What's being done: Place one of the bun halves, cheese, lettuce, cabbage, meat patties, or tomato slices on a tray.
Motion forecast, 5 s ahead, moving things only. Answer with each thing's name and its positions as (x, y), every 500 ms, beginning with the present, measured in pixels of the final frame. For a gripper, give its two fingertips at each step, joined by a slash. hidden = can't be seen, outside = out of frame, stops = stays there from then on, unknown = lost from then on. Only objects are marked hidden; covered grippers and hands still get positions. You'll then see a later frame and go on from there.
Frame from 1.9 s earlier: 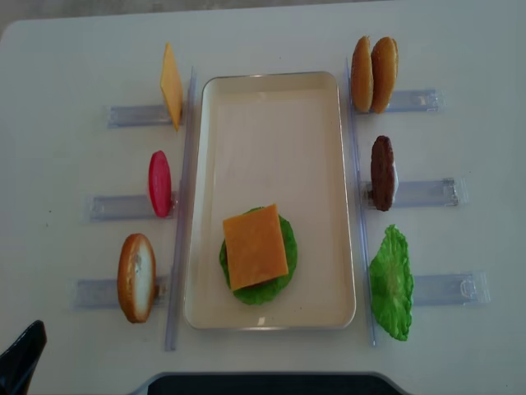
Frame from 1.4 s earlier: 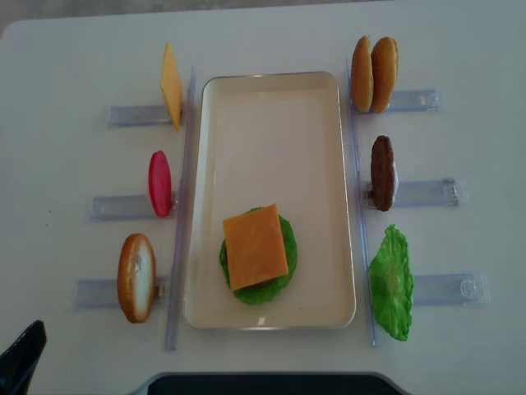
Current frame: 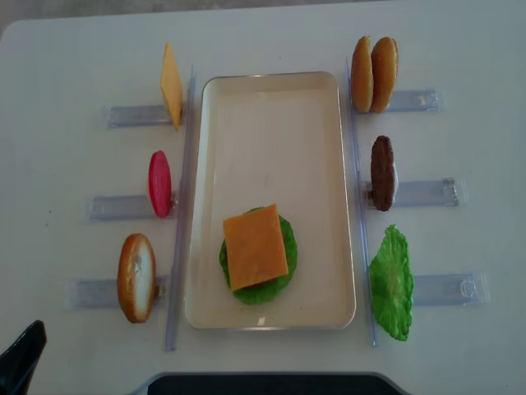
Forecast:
right gripper: outside outside outside outside outside (479, 44)/(524, 43) (386, 33)/(434, 31) (345, 56)/(390, 53) (335, 59)/(379, 57) (337, 59)/(380, 56) (342, 59)/(385, 54)

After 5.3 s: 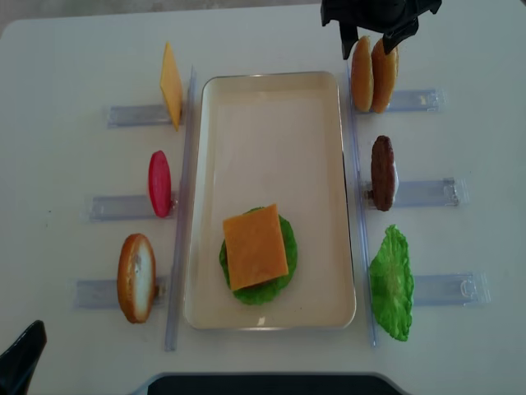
sesame top bun: (362, 74) (362, 74) (362, 74) (362, 74) (362, 74) (362, 74) (362, 74) (356, 53) (347, 4) (361, 6) (402, 51)
right gripper: (345, 58)/(387, 53) (344, 58)/(384, 52) (344, 63)/(384, 57) (345, 71)/(383, 65) (346, 73)/(380, 67) (346, 74)/(377, 68) (351, 74)/(372, 68) (354, 73)/(370, 67) outside outside (397, 42)/(413, 41)

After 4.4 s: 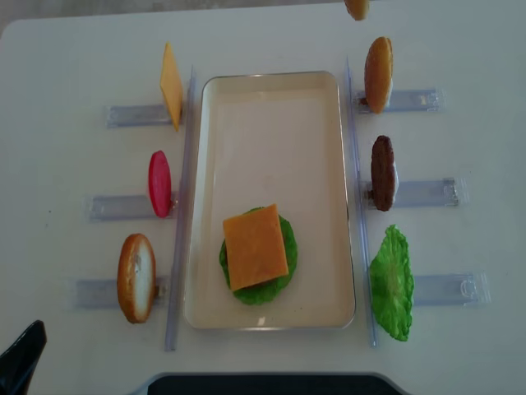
sesame top bun: (356, 2) (396, 40) (443, 126) (459, 176) (454, 201) (441, 197) (421, 174) (401, 153) (373, 171) (329, 198) (285, 221)
right gripper: outside (391, 32)/(408, 31) (439, 116)/(454, 117) (455, 167)/(468, 168) (449, 195)/(463, 196) (438, 192)/(451, 195) (425, 169)/(436, 173) (412, 147)/(420, 154) (385, 168)/(391, 174) (338, 194)/(345, 199) (292, 217)/(299, 222)

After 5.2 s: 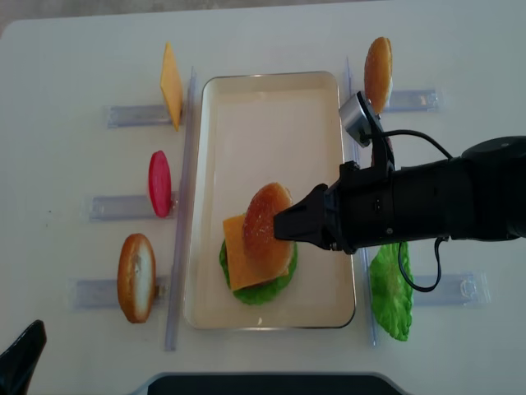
sesame top bun: (268, 230) (252, 237) (236, 243) (231, 242) (241, 233) (242, 235) (245, 235) (246, 236) (251, 238) (256, 237) (261, 236)
orange cheese slice: (256, 247) (256, 247) (256, 247) (256, 247) (257, 246) (258, 245) (258, 245) (258, 245) (261, 245) (265, 244) (267, 244)
right gripper: (275, 226)/(282, 231) (258, 231)/(266, 236) (242, 237)/(250, 241) (237, 235)/(245, 240) (247, 225)/(255, 230) (250, 227)/(257, 232) (252, 228)/(259, 232) (253, 230)/(260, 234) (257, 233)/(265, 237) (257, 235)/(268, 240) (264, 229)/(281, 239)

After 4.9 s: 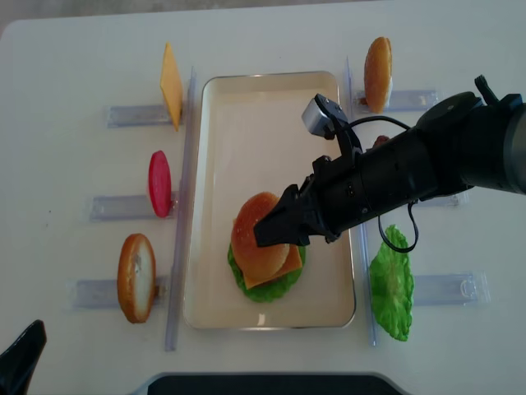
right gripper: (256, 235)/(271, 243) (290, 211)/(313, 227) (324, 186)/(355, 211) outside outside outside outside outside outside outside outside

